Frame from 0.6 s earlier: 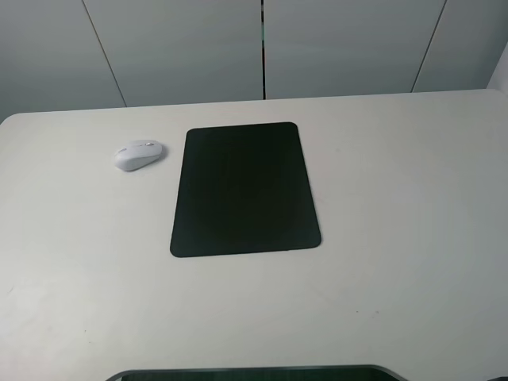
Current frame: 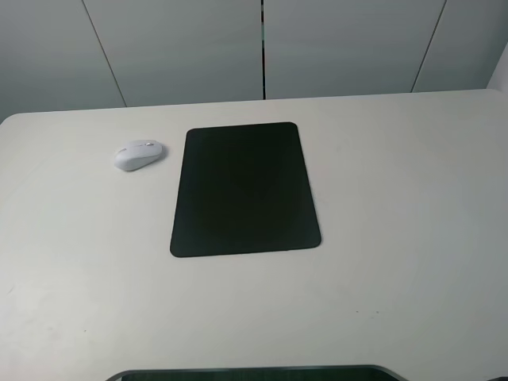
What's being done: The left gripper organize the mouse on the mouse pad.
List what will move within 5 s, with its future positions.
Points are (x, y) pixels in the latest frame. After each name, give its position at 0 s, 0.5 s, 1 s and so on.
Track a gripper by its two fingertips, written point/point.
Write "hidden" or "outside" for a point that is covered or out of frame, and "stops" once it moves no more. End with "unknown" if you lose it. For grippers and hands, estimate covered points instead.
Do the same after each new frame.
white computer mouse: (139, 155) (139, 155) (139, 155) (139, 155) (139, 155) (139, 155) (139, 155) (139, 155) (140, 154) (143, 146) (169, 128)
left gripper: outside outside outside (70, 115)/(79, 137) (96, 125)/(106, 146) (123, 135)/(134, 157) (135, 143)/(148, 165) (137, 144)/(150, 168) (139, 146)/(149, 165) (141, 138)/(155, 153) (159, 125)/(186, 128)

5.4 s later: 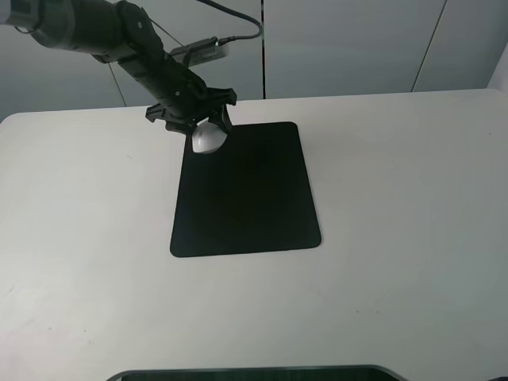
white computer mouse: (210, 135) (242, 162) (247, 179) stops
left gripper: (194, 136)/(229, 132) (224, 163)/(258, 158) (228, 180)/(265, 175) (226, 181)/(268, 175) (217, 175)/(269, 168) (177, 140)/(231, 136) (66, 144)/(120, 133) outside outside outside outside

